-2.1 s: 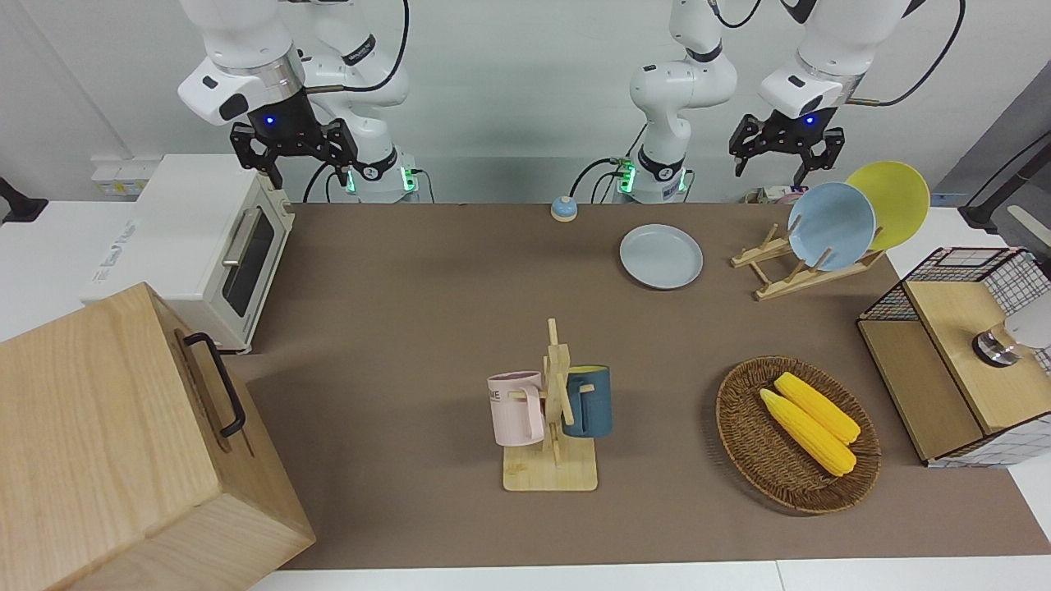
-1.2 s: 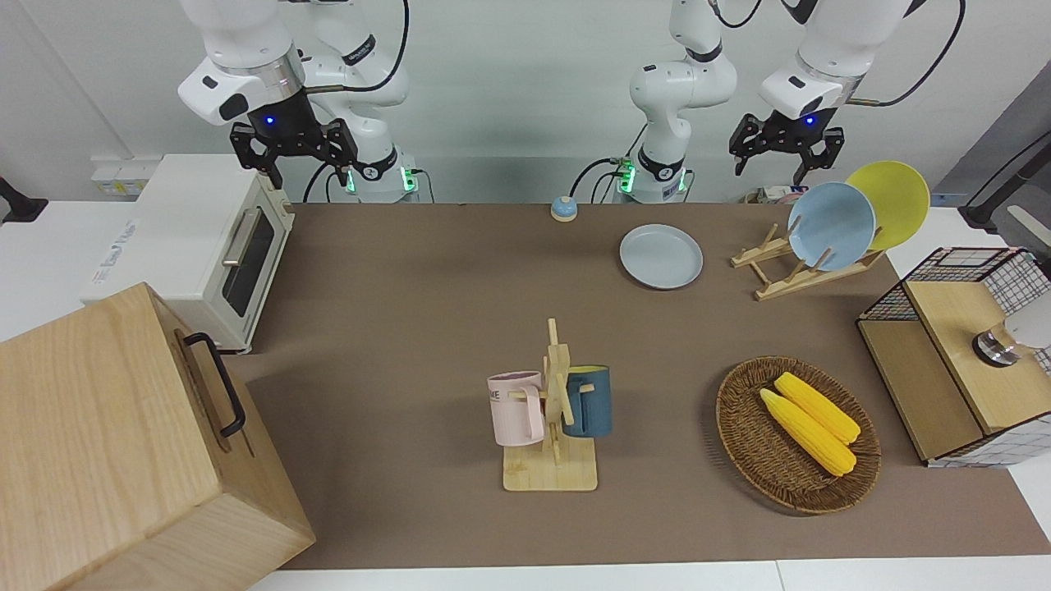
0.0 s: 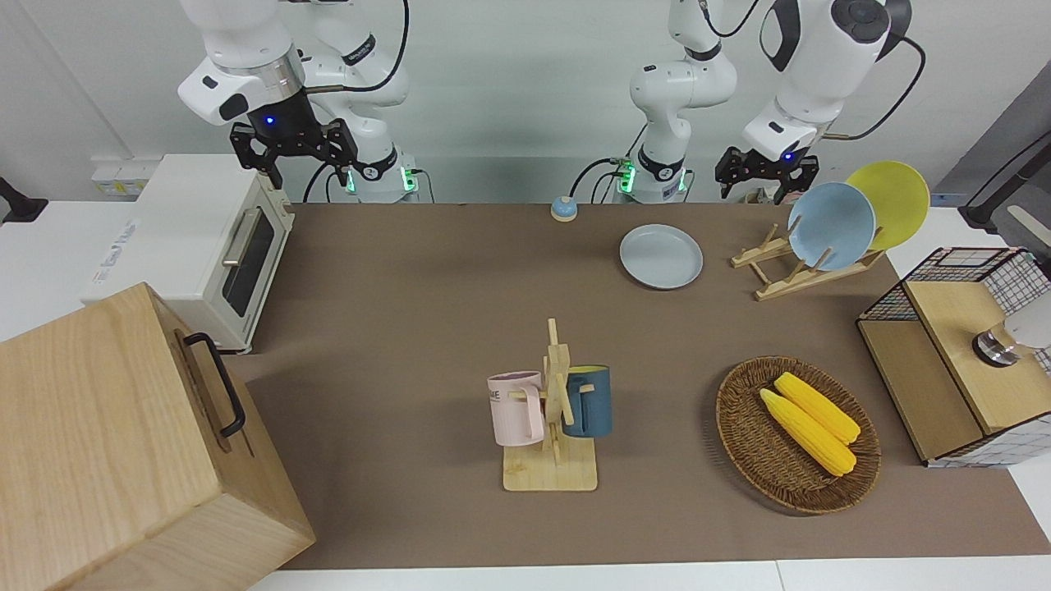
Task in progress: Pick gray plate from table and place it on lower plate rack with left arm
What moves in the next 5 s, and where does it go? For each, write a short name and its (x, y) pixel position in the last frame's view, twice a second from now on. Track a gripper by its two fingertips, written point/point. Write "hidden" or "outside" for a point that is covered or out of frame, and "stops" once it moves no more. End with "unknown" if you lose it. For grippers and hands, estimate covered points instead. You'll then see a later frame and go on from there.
right gripper: (723, 197)/(777, 205) (706, 217)/(756, 223) (692, 232)/(739, 238) (682, 245)/(726, 252) (677, 255)/(720, 262) (675, 262)/(715, 268) (676, 265)/(710, 271) (677, 269)/(705, 274) (682, 266)/(700, 270) (688, 262)/(696, 266) (692, 256)/(699, 259)

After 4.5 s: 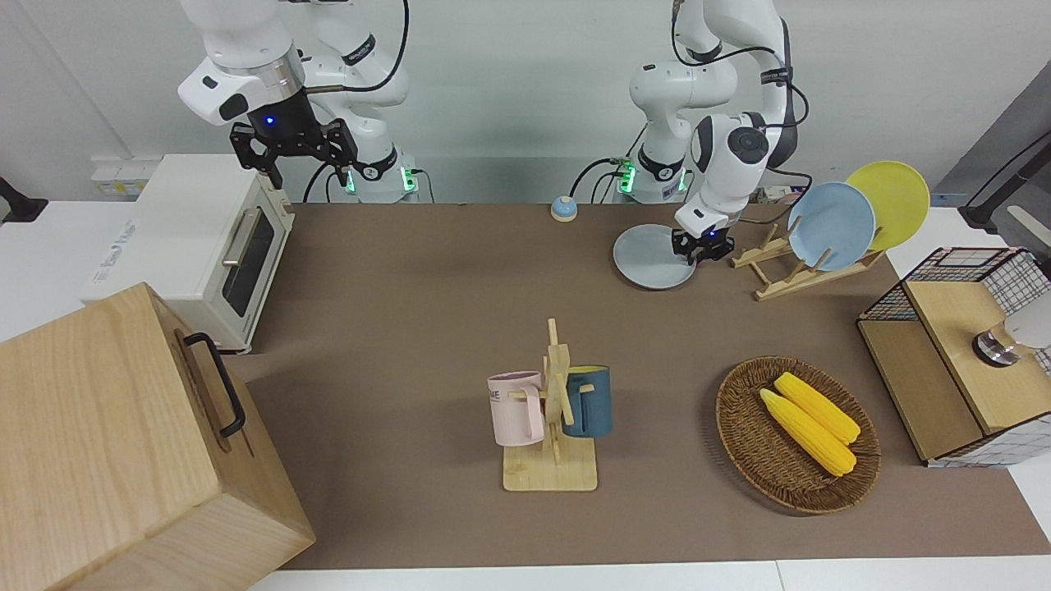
gray plate: (654, 256) (655, 253) (657, 250) (659, 246) (666, 235) (683, 213) (713, 204) (743, 202) (770, 203) (781, 213) (792, 223)
right gripper: (688, 263)/(696, 266) (692, 256)/(699, 259) (695, 250)/(701, 253) (699, 243)/(704, 246) (705, 231)/(710, 235) (726, 207)/(731, 211) (756, 191)/(761, 193) (779, 180)/(784, 180) (799, 172)/(804, 172) (806, 179)/(811, 179) (813, 187)/(818, 186)

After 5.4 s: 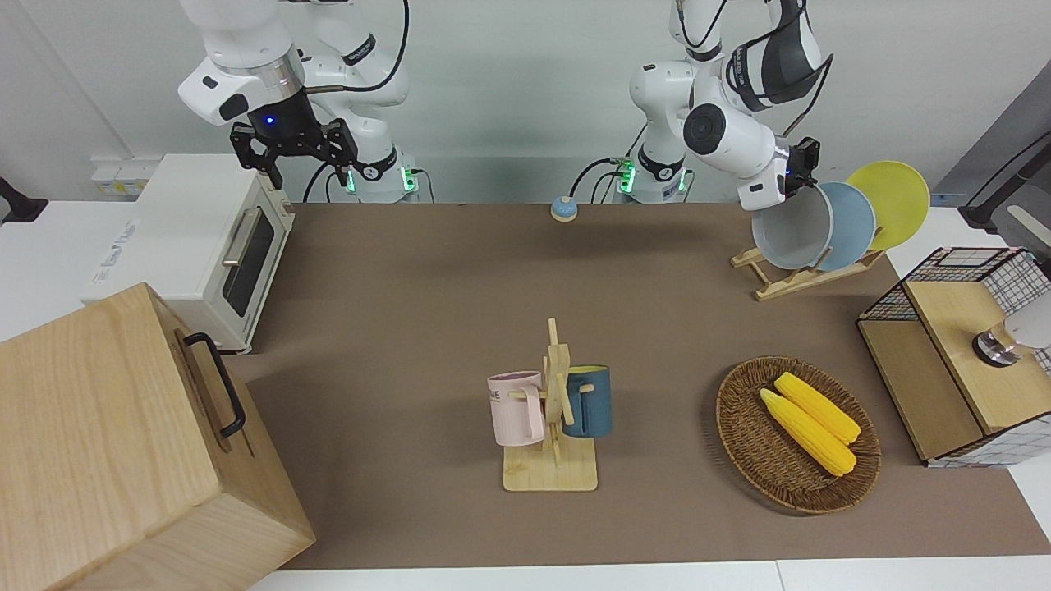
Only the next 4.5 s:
gray plate: (792, 225) (788, 230) (778, 240) stops
right gripper: (813, 189)/(818, 187) (805, 195)/(810, 193) (795, 205)/(800, 204) (784, 214)/(804, 196) (778, 225)/(809, 191) (768, 228)/(808, 190) (737, 220)/(798, 190) (721, 212)/(782, 198) (707, 206)/(766, 206) (700, 202)/(757, 210)

